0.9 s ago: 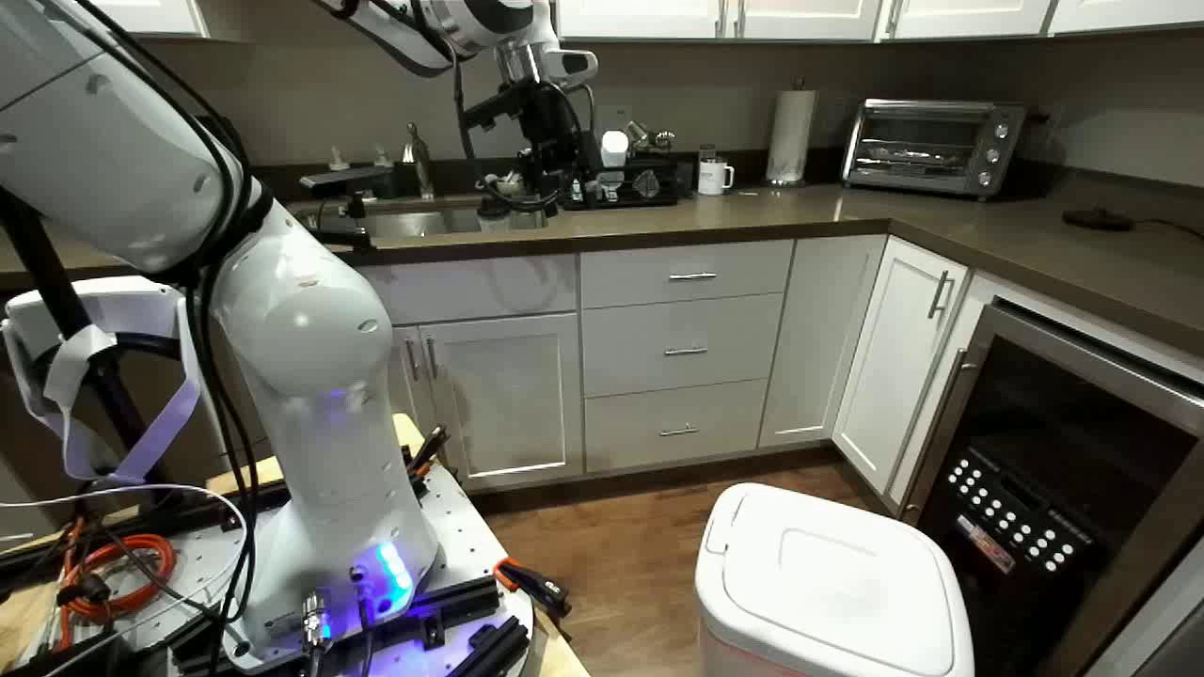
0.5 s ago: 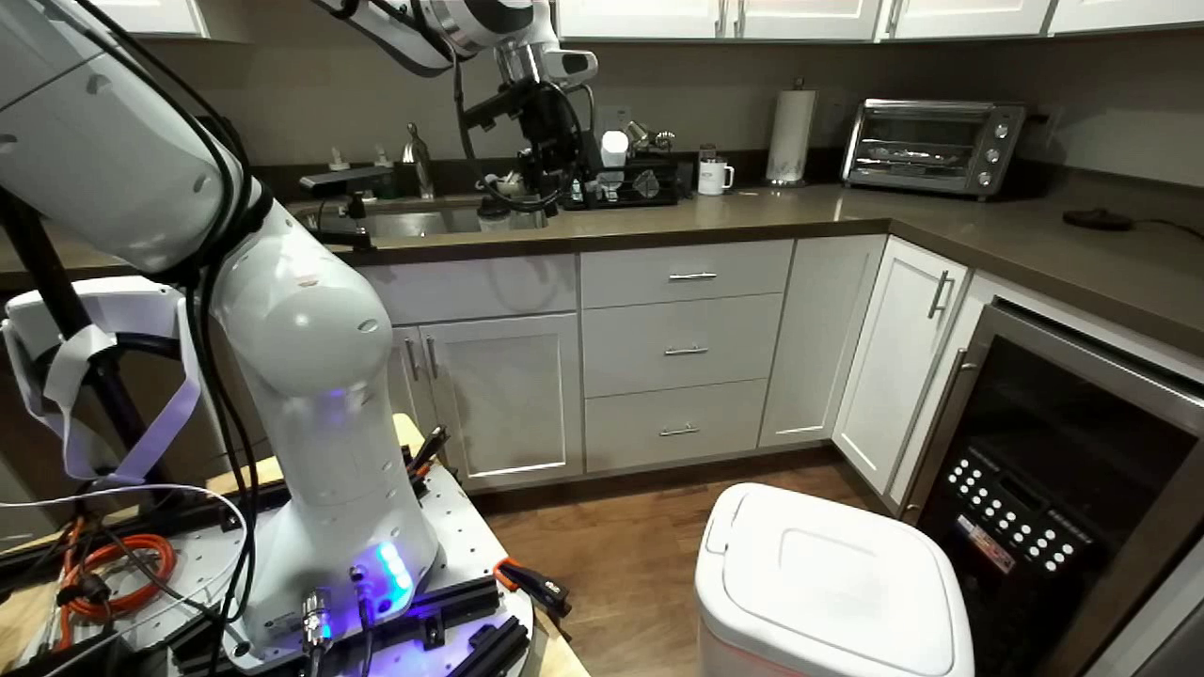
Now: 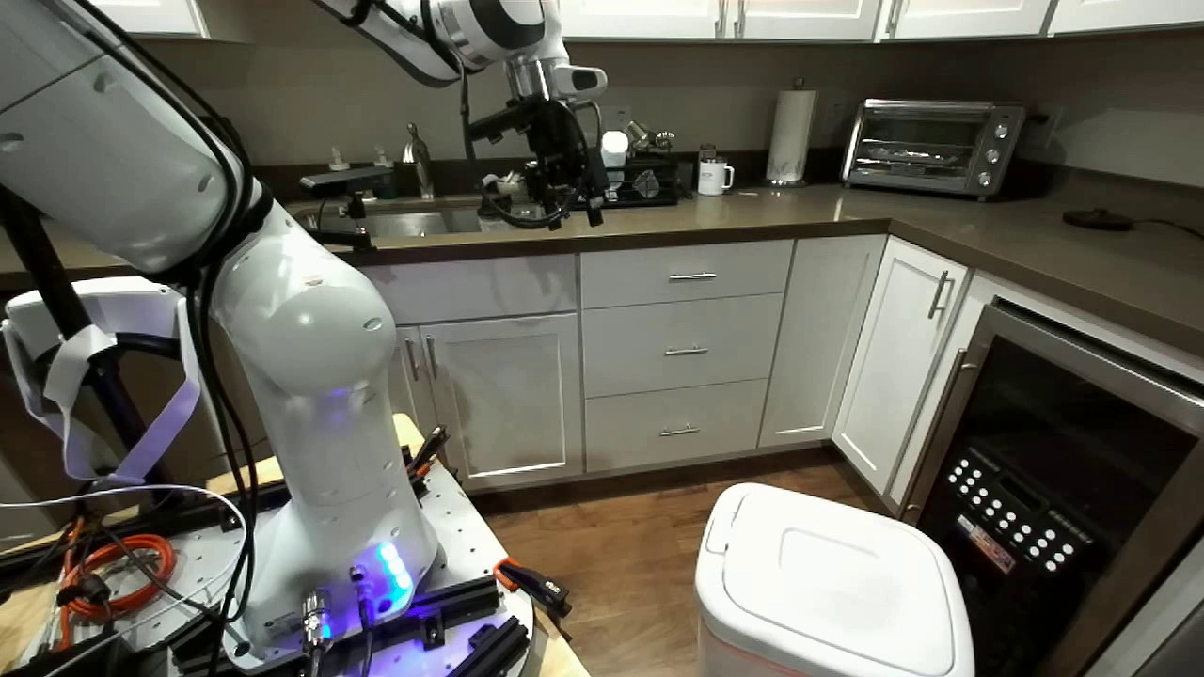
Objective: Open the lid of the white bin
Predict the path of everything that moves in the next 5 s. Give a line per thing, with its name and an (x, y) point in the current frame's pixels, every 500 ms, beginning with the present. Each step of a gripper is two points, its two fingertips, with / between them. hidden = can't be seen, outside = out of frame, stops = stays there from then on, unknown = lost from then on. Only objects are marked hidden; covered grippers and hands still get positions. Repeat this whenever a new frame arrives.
white bin lid: (833, 575) (833, 575) (833, 575) (833, 575) (833, 575) (833, 575) (833, 575) (833, 575) (838, 571) (949, 549) (959, 551)
black robot gripper: (555, 228)/(596, 224) (596, 270)/(641, 277) (632, 321)/(676, 336) (668, 376)/(710, 397) (693, 425)/(725, 444) (716, 472)/(728, 479) (719, 510)/(725, 513) (715, 526)/(721, 528) (717, 531)/(722, 533) (699, 504)/(705, 506) (658, 456)/(664, 458)

